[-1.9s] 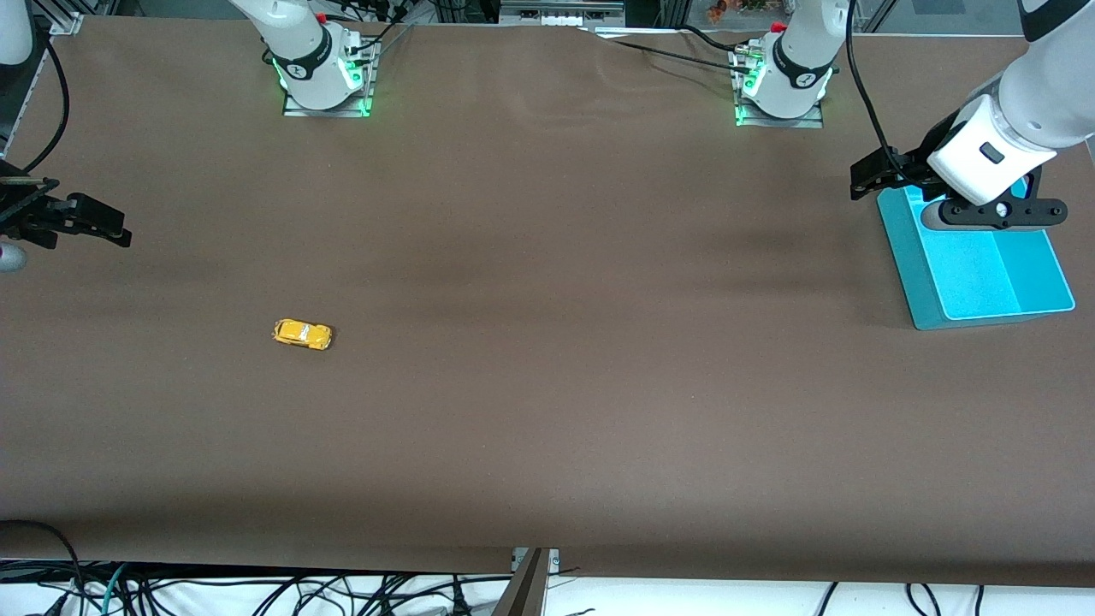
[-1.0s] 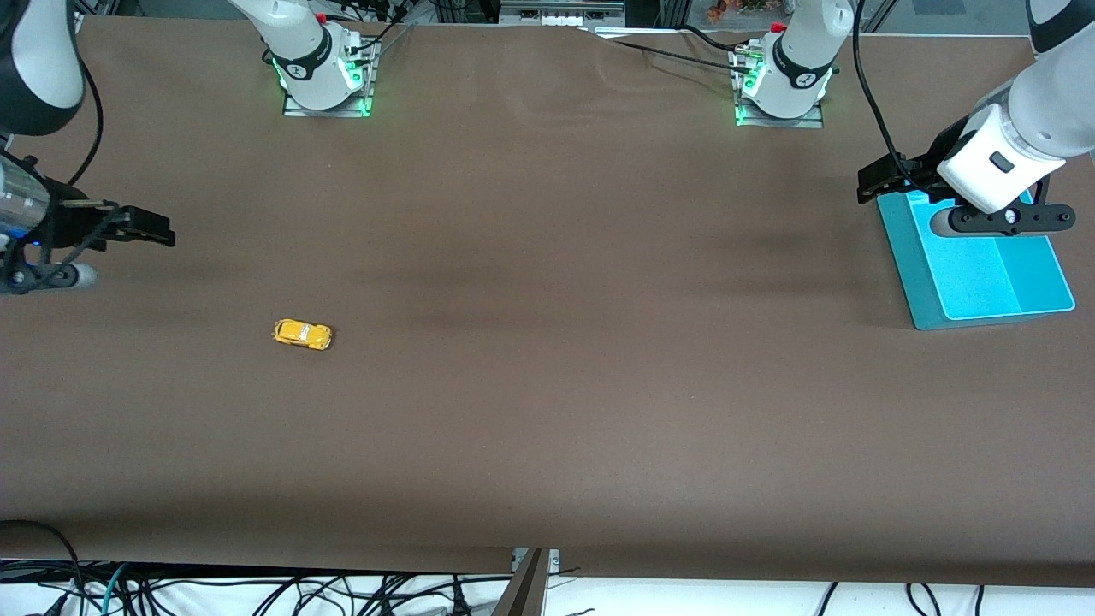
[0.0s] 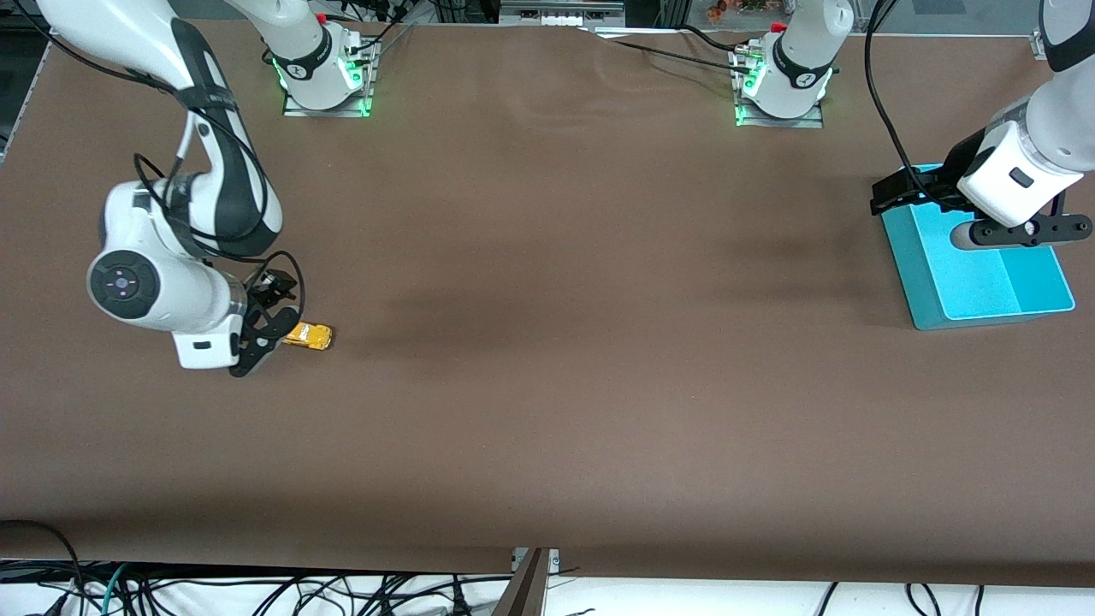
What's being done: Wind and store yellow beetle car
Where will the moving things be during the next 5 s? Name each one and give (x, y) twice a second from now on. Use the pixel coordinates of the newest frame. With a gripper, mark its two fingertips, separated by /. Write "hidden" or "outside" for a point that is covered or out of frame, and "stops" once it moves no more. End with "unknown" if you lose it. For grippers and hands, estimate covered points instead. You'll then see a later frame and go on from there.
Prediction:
yellow beetle toy car: (303, 334) (303, 334) (303, 334) (307, 334) (317, 334) (294, 334) (248, 335) (284, 335) (456, 334) (660, 331) (844, 326)
robot's left gripper: (876, 207)/(938, 204) (884, 207)/(947, 202) (884, 204)/(948, 199) (883, 196)/(948, 192) (884, 191)/(949, 187) (881, 183)/(946, 179) (885, 177)/(950, 172) (885, 177)/(950, 172) (897, 178)/(964, 172) (905, 180)/(972, 172) (907, 189)/(972, 180)
robot's right gripper: (251, 335)/(287, 296) (284, 349)/(306, 308) (287, 350)/(303, 308) (287, 345)/(297, 316) (305, 341)/(308, 322) (277, 343)/(279, 324) (218, 345)/(222, 326) (227, 365)/(233, 324) (205, 374)/(213, 328) (179, 351)/(209, 304) (128, 291)/(183, 259)

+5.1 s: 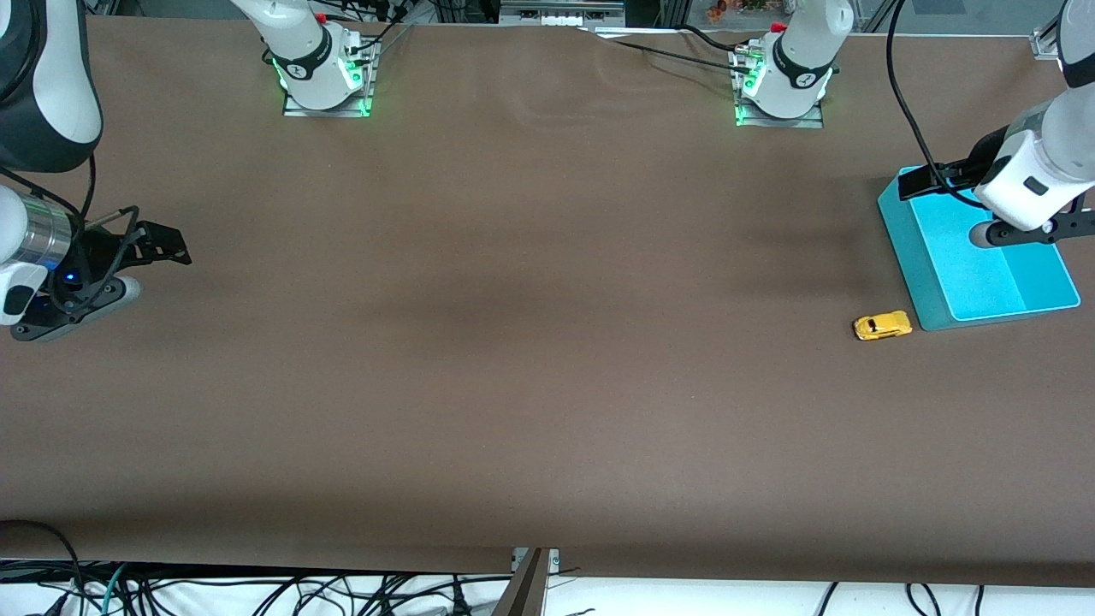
yellow beetle toy car: (883, 325) (883, 325) (883, 325) (883, 325) (883, 325) (883, 326) (903, 309) (941, 277) (990, 235) (944, 217) (927, 213)
robot's left gripper: (903, 192)/(968, 184) (881, 254)/(935, 254) (860, 272)/(904, 291) (886, 282)/(915, 317) (882, 295)/(908, 333) (870, 311)/(891, 337) (897, 309)/(912, 327) (923, 265)/(939, 285) (989, 224)/(999, 245) (928, 209)/(933, 228) (920, 196)/(929, 233)
robot's right gripper: (127, 286)/(185, 259) (149, 278)/(212, 263) (80, 261)/(154, 252) (43, 239)/(120, 235) (73, 221)/(144, 223) stops

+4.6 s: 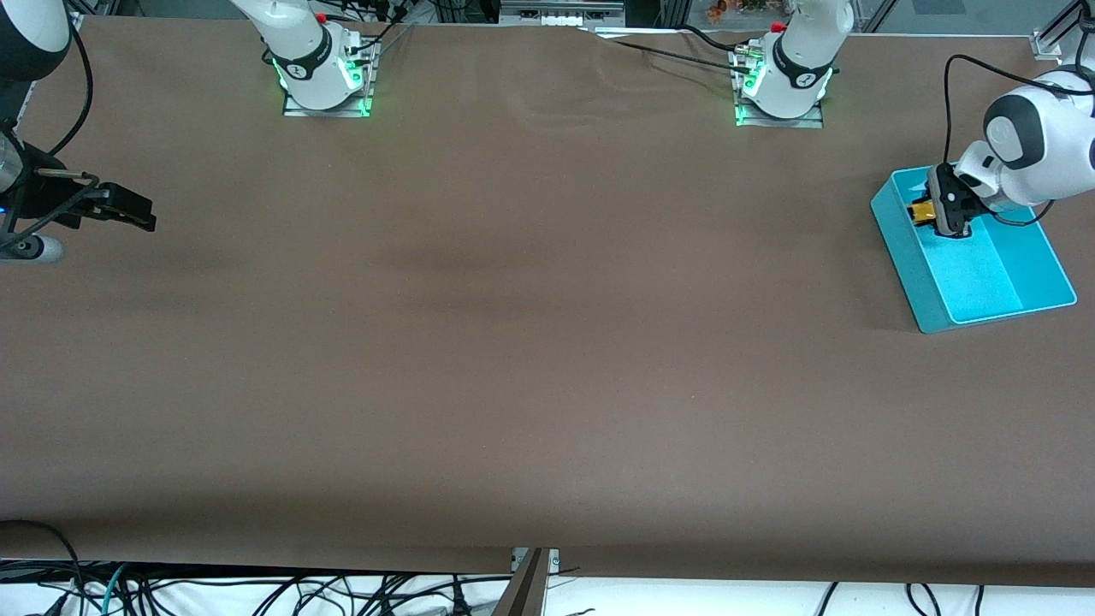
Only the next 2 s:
robot's left gripper: (917, 204)/(922, 224) (931, 198)/(942, 240) (965, 205)/(992, 249) (953, 192)/(1007, 230) (952, 162)/(1023, 173)

